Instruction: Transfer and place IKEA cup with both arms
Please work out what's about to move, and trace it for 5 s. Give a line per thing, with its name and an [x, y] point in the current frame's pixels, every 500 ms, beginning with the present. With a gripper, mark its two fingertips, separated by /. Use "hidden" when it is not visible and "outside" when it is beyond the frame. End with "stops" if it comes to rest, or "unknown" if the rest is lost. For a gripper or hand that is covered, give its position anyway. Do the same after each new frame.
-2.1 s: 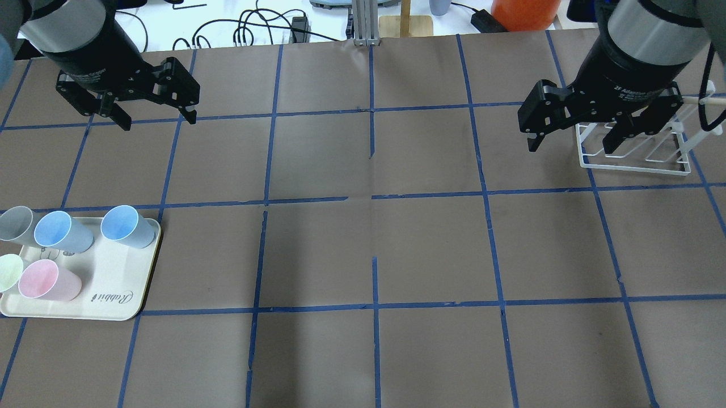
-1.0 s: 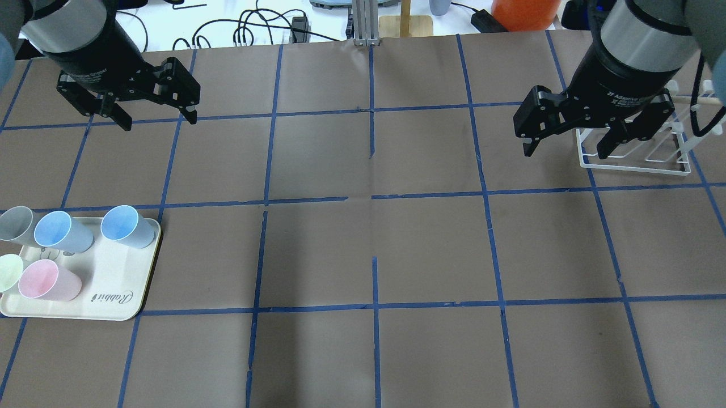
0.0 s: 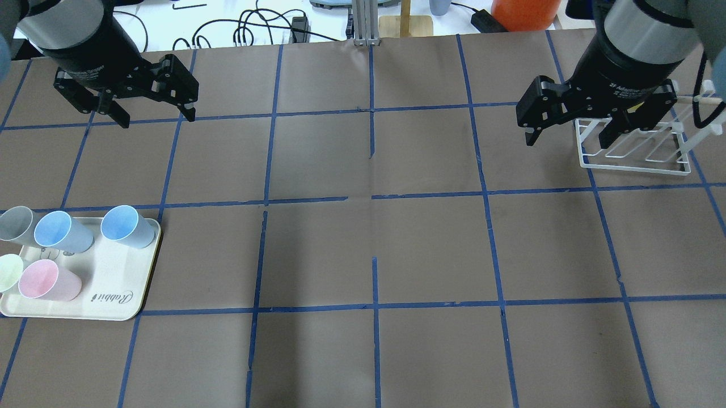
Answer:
robot's right gripper: [531, 140]/[599, 143] [550, 133]/[618, 139] [567, 109]/[634, 117] [579, 50]/[644, 58] [605, 13]/[660, 25] [620, 24]/[670, 31] [619, 33]/[664, 39] [620, 47]/[664, 51] [615, 58]/[657, 62] [610, 65]/[651, 69] [608, 67]/[649, 71]

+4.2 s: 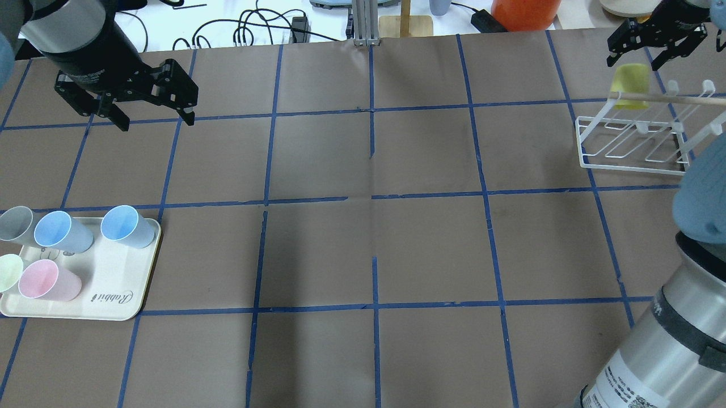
yellow plastic cup: [631, 86] [631, 86] [631, 86] [631, 86] [630, 86] [630, 85] [639, 79] [654, 50] [664, 23] hidden hidden
robot's left gripper: [130, 125]/[189, 120] [130, 124]/[189, 118] [128, 124]/[188, 118] [126, 126]/[186, 120] [127, 125]/[186, 119] [126, 125]/[186, 119] [126, 124]/[186, 118] [126, 123]/[186, 117] [125, 122]/[185, 116] [124, 122]/[184, 115] [136, 115]/[189, 98]
robot's right gripper: [612, 62]/[654, 66] [609, 66]/[651, 70] [607, 69]/[647, 73] [607, 71]/[646, 75] [607, 76]/[643, 79] [610, 76]/[640, 79] [621, 72]/[650, 74] [633, 46]/[664, 46] outside outside outside

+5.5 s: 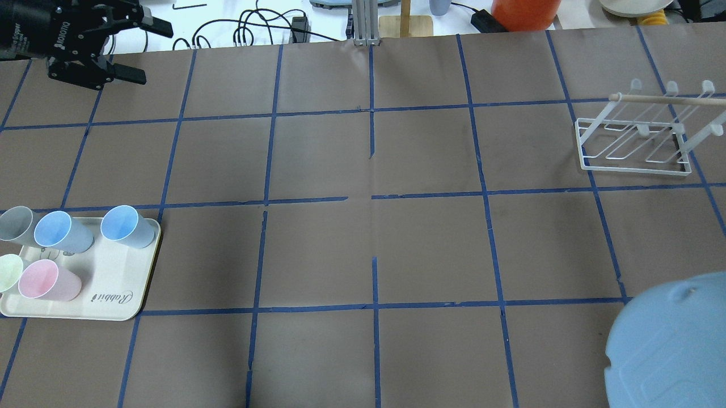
yellow plastic cup: hidden hidden [346, 23] [330, 26] [322, 27] stops
robot's left gripper: [147, 75]/[171, 32] [193, 30]/outside [253, 36]/outside [266, 33]/[255, 6] [287, 42]/[293, 27] [253, 27]/[256, 6] [251, 30]/[259, 7] [273, 38]/[284, 14] [276, 38]/[286, 12] [278, 40]/[289, 16] [288, 35]/[301, 16]
robot's right gripper: outside outside outside/[363, 26] outside/[343, 36] outside/[336, 40] outside/[335, 43] outside/[335, 41] outside/[333, 39] stops

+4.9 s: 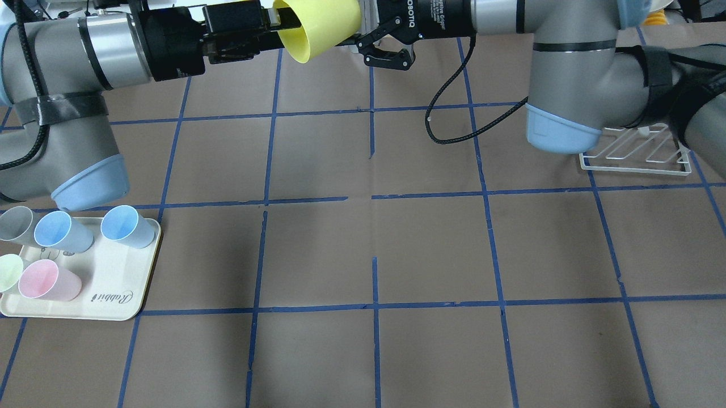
yellow plastic cup: [318, 25] [317, 24] [316, 23] [310, 18] [303, 10] [283, 4] [241, 3] [208, 53] [173, 105] [113, 174] [67, 229]
robot's left gripper: [287, 36]/[300, 16] [299, 31]/[313, 14] [308, 23]/[316, 13] [307, 6]/[309, 3] [304, 2]/[306, 0] outside outside [208, 33]/[209, 31] [162, 114]/[164, 113] [103, 176]/[105, 176] [56, 231]/[58, 231]
robot's right gripper: outside/[331, 38] outside/[329, 38] outside/[326, 38] outside/[326, 39] outside/[333, 47] outside/[354, 26] outside outside outside/[450, 15] [448, 49]/[489, 82] [498, 104]/[554, 121]

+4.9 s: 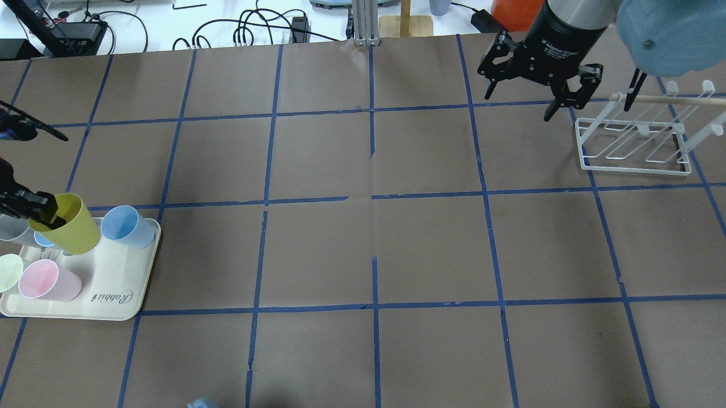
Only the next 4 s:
yellow plastic cup: [67, 224] [64, 264] [77, 275] [92, 283] [102, 288] stops
robot's left gripper: [59, 225]/[61, 225] [56, 265]/[58, 265] [75, 276]/[77, 276] [84, 279]/[87, 280] [67, 274]/[94, 277] [31, 222]/[67, 219] [77, 143]/[126, 135] [147, 131]/[206, 128] [142, 138]/[202, 132]
robot's right gripper: [492, 99]/[546, 118] [529, 137]/[595, 143] [532, 149]/[601, 152] [531, 147]/[599, 151] [525, 138]/[593, 143] stops

